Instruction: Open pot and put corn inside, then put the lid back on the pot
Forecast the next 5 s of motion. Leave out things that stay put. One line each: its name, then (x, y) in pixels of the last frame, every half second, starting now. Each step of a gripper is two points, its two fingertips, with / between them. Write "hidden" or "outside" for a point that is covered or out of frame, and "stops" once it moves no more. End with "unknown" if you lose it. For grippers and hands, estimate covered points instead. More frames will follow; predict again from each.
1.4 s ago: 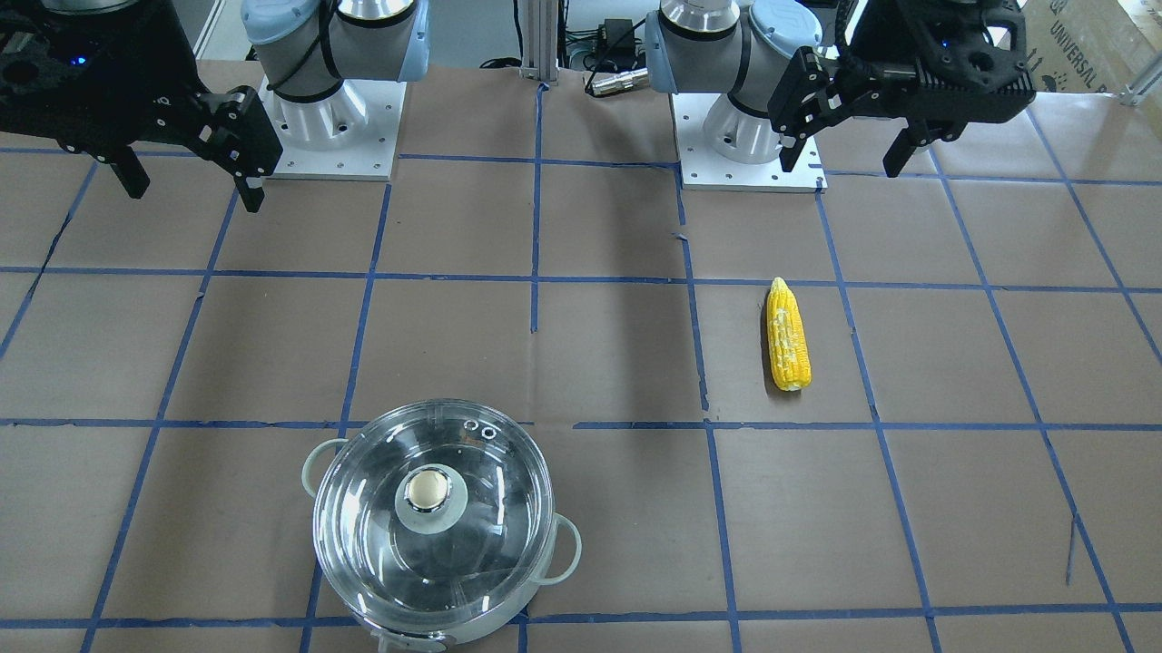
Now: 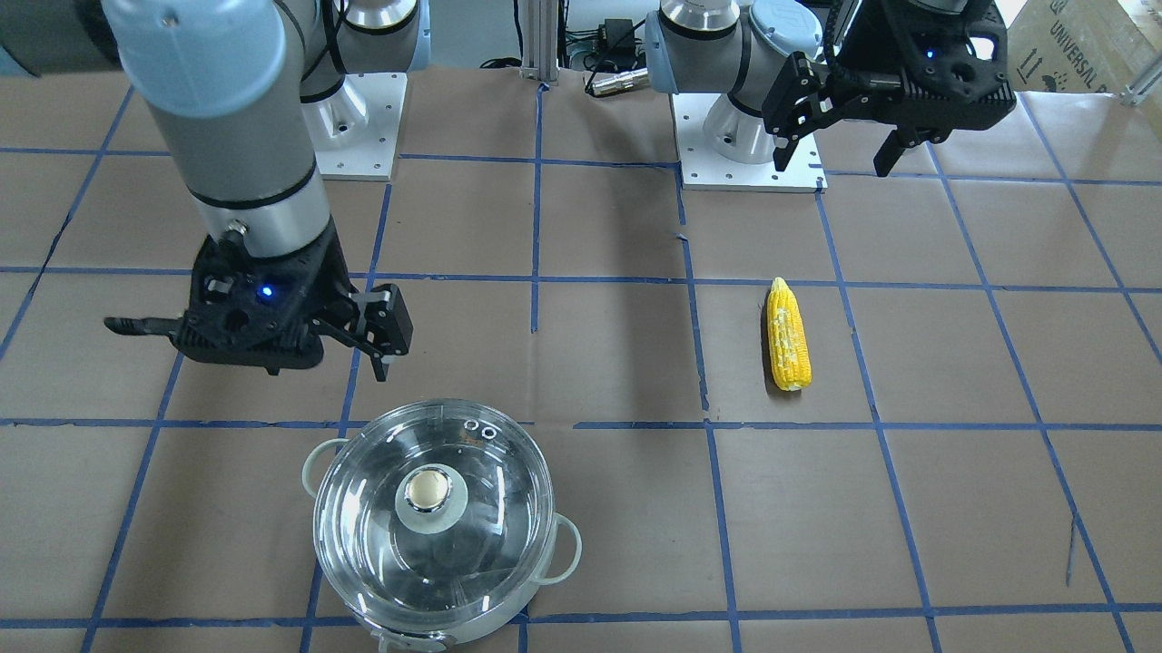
glass pot lid: (434, 517) (434, 517) (434, 517) (434, 517) (434, 517) (434, 517) (434, 517) (394, 509) (323, 480) (296, 356) (280, 276)
robot's left gripper: (874, 171)/(781, 167) (868, 177)/(777, 172) (855, 194)/(769, 190) (854, 192)/(768, 188) (853, 193)/(767, 189) (853, 196)/(768, 192) (856, 194)/(771, 190) (867, 201)/(782, 197) (876, 244)/(803, 234) (835, 311)/(773, 303) (819, 347)/(759, 338)
robot's right gripper: (380, 369)/(281, 363) (462, 439)/(367, 442) (470, 473)/(379, 479) (471, 487)/(384, 493) (471, 496)/(389, 503) (471, 493)/(396, 499) (457, 493)/(407, 497) (442, 496)/(392, 500) (341, 462)/(282, 463) (293, 311)/(232, 310) (303, 251)/(248, 249)

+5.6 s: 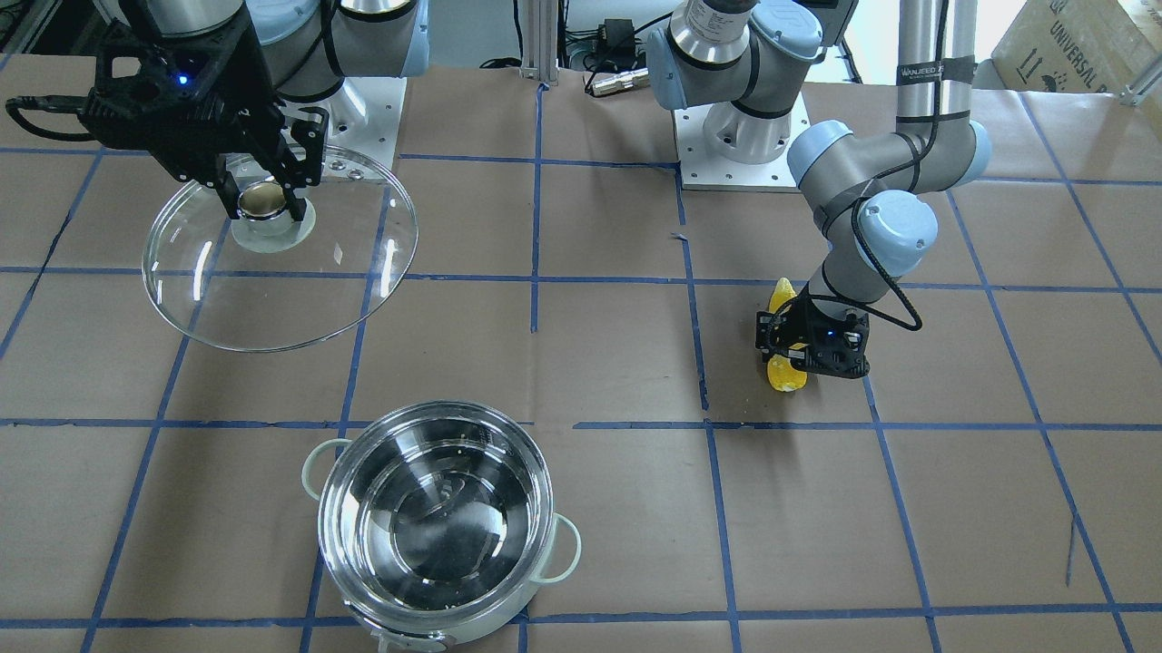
glass pot lid: (280, 249) (283, 249) (283, 249) (283, 249) (283, 249) (283, 249) (283, 249) (284, 249) (296, 272) (325, 332) (361, 396)
yellow corn cob: (786, 336) (780, 340) (708, 357) (626, 385) (534, 456) (472, 502) (440, 523) (427, 525) stops
robot's left gripper: (801, 362)/(761, 356) (790, 366)/(770, 364) (735, 374)/(715, 373) (638, 411)/(614, 410) (548, 484)/(521, 481) (482, 534)/(455, 529) (475, 544)/(438, 537) (527, 530)/(434, 515) (650, 453)/(556, 439) (816, 314)/(730, 307) (865, 235)/(778, 236)
robot's right gripper: (300, 218)/(245, 216) (303, 217)/(248, 215) (303, 216)/(248, 215) (302, 216)/(248, 215) (303, 216)/(248, 215) (303, 216)/(248, 215) (303, 216)/(248, 215) (303, 216)/(248, 214) (307, 229)/(251, 228) (337, 306)/(284, 306) (386, 369)/(335, 369)

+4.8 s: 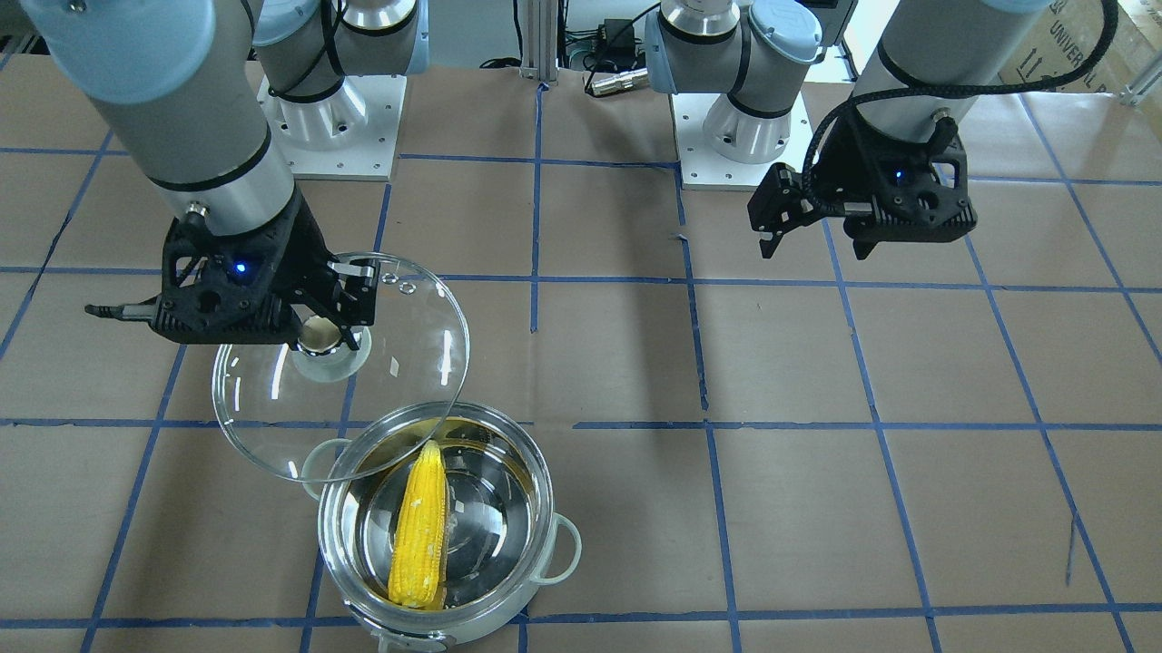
glass pot lid: (341, 366) (388, 434) (405, 471) (417, 504) (425, 526) (427, 523) (428, 518) stops
robot's left gripper: (853, 255)/(767, 254) (866, 228)/(777, 229) (867, 233)/(777, 232) (877, 238)/(785, 238) stops
robot's right gripper: (358, 342)/(306, 343) (412, 412)/(361, 413) (427, 493)/(376, 492) (437, 516)/(388, 516) (447, 510)/(398, 511) (448, 502)/(400, 503) (448, 493)/(399, 494) (452, 489)/(404, 490) stops

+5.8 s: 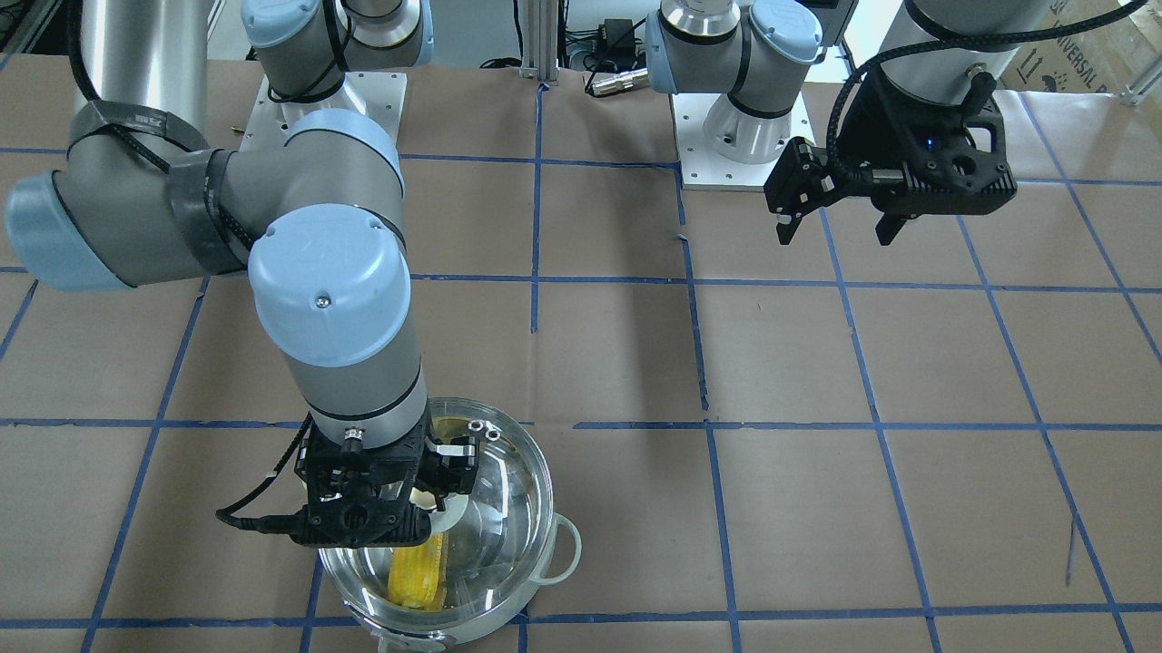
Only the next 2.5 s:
robot's right gripper: (443, 501)/(374, 502) (367, 435)/(289, 432) (319, 282)/(242, 275) (332, 209)/(259, 205) stops

